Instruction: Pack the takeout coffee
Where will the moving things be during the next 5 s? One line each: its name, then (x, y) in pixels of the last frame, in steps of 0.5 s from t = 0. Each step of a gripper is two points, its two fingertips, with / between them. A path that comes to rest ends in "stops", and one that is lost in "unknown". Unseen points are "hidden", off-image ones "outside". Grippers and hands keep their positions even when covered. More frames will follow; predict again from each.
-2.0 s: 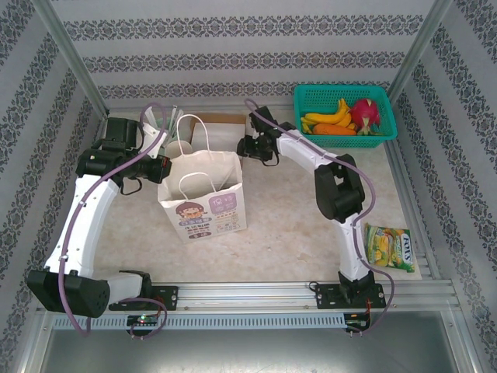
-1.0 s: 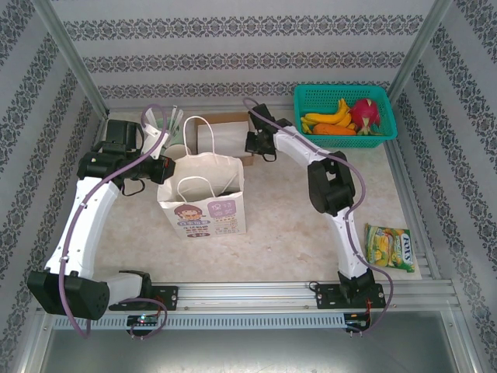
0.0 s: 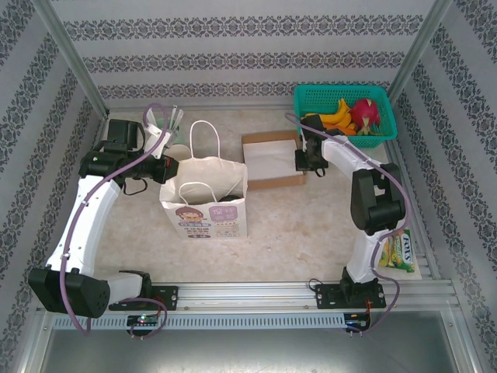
white printed paper bag: (205, 193) (210, 188) (215, 183) (219, 180) stops
brown cardboard tray: (273, 160) (280, 165) (286, 169) stops
white paper napkin: (272, 160) (278, 165) (284, 169) (288, 172) (288, 172) (287, 172) (287, 172) (287, 172) (288, 165) (289, 162) (289, 159)
robot's left gripper: (179, 167)/(179, 167) (186, 164)/(186, 164) (180, 154)/(180, 154) (188, 151)/(189, 151) (179, 145)/(197, 145) (171, 139)/(195, 139) (168, 138)/(193, 138) stops
robot's right gripper: (305, 167)/(306, 167) (319, 181)/(320, 181) (315, 178)/(328, 180) (286, 160)/(311, 164) (275, 170)/(300, 172) (280, 172)/(293, 173) (285, 170)/(289, 170) (286, 169)/(287, 169) (293, 153)/(294, 153) (298, 160)/(298, 160) (301, 146)/(301, 146)

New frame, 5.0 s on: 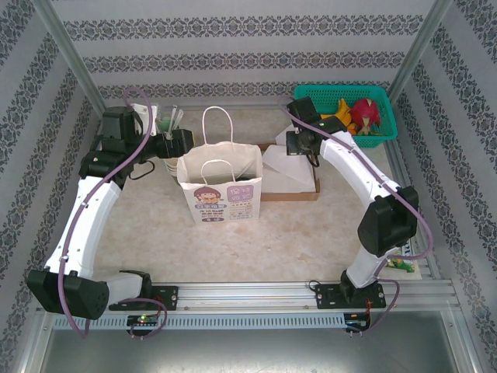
white paper napkin: (289, 159) (292, 160) (301, 162) (299, 166) (297, 169) (296, 170) (308, 163) (296, 133) (278, 112) (255, 124) (247, 117)
robot's left gripper: (166, 137)/(192, 137) (167, 138)/(192, 139) (166, 139)/(192, 140) (166, 140)/(191, 140) (164, 138)/(190, 138) (159, 138)/(186, 137) (159, 137)/(186, 137) (189, 117)/(209, 133) (195, 103)/(219, 121) (200, 124)/(221, 122) (210, 130)/(220, 117)
robot's right gripper: (301, 146)/(301, 146) (323, 143)/(324, 143) (319, 147)/(320, 147) (311, 161)/(330, 164) (316, 165)/(333, 173) (314, 170)/(327, 177) (322, 166)/(323, 167) (308, 123)/(308, 123) (293, 107)/(294, 107) (270, 112)/(271, 111) (258, 108)/(258, 107)

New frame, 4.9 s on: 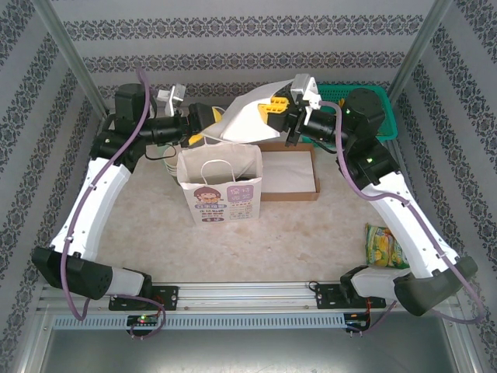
white paper napkin: (248, 116) (242, 122) (240, 130) (241, 137) (241, 142) (227, 145) (202, 146) (203, 152) (194, 157) (197, 166) (198, 168)
robot's left gripper: (208, 130)/(220, 119) (214, 122)/(217, 115) (212, 122)/(213, 122) (207, 156)/(220, 150) (207, 157)/(221, 152) (186, 145)/(207, 151) (147, 138)/(177, 139) (130, 159)/(161, 147) (134, 161)/(164, 148) (133, 164)/(163, 151) (132, 166)/(161, 152)
robot's right gripper: (260, 107)/(260, 106) (255, 113)/(255, 112) (257, 130)/(257, 130) (264, 149)/(268, 146) (259, 131)/(259, 130) (242, 122)/(242, 121) (207, 136)/(208, 136) (210, 145)/(210, 145) (206, 168)/(206, 167) (208, 181)/(209, 181) (205, 166)/(208, 163)

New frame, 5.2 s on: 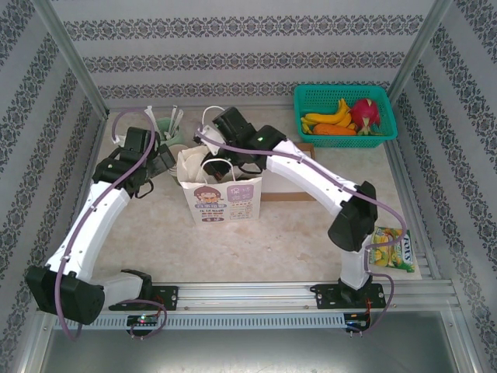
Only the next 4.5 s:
robot's left gripper: (136, 171)/(164, 157) (146, 173)/(173, 159) (150, 167)/(177, 153) (121, 164)/(151, 148) (92, 196)/(118, 177) (116, 191)/(143, 181) (136, 176)/(164, 175) (144, 176)/(171, 177) stops
robot's right gripper: (205, 168)/(205, 167) (206, 168)/(208, 166) (220, 148)/(226, 144) (290, 123)/(313, 121) (351, 161)/(377, 175) (331, 170)/(356, 176) (322, 168)/(347, 169) stops

